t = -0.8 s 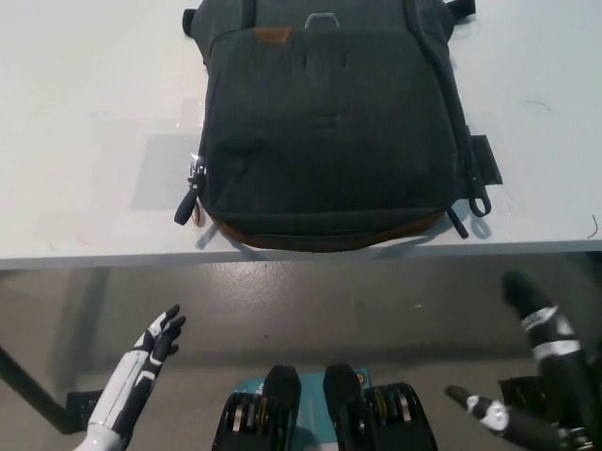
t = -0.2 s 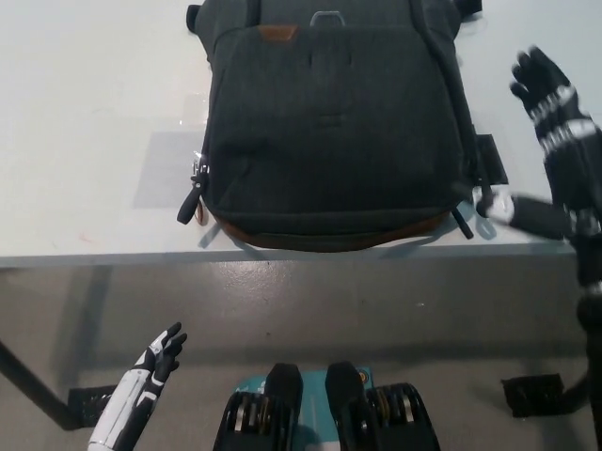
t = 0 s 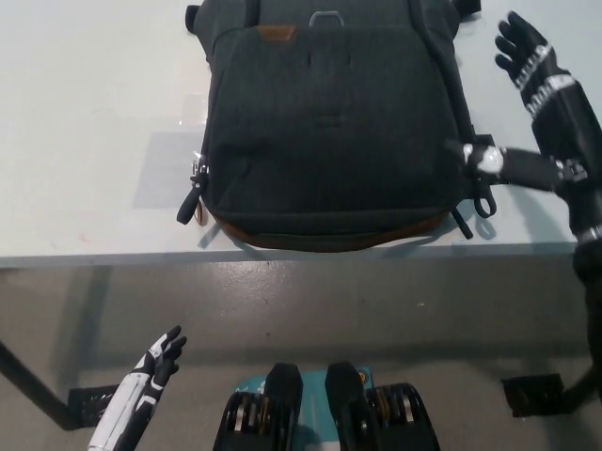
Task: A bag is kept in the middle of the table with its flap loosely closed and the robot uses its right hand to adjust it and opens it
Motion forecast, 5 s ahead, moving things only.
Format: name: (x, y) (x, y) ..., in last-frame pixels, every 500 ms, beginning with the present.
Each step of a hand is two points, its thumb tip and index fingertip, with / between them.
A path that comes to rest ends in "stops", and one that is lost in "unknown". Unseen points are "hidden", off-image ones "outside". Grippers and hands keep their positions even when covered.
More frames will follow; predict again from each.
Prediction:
dark grey backpack with flap: (332, 123) (332, 123) (332, 123) (332, 123) (332, 123) (334, 123) (334, 123) (333, 125) (329, 154) (328, 180) (332, 184)
left hand: (177, 367)/(185, 338) (177, 369)/(185, 341) (177, 368)/(185, 340) (179, 360)/(187, 331) (181, 353)/(190, 325) (183, 348)/(191, 320) (183, 346)/(192, 318) (183, 347)/(193, 319) (183, 344)/(193, 316) (183, 316)/(192, 288) (182, 310)/(192, 283)
right hand: (447, 145)/(512, 14) (404, 104)/(442, 2) (386, 126)/(417, 25) (381, 109)/(415, 31) (381, 89)/(413, 35) (388, 84)/(422, 39) (400, 130)/(428, 79) (390, 187)/(437, 124) (385, 279)/(423, 192) (381, 396)/(392, 290) (423, 406)/(434, 299)

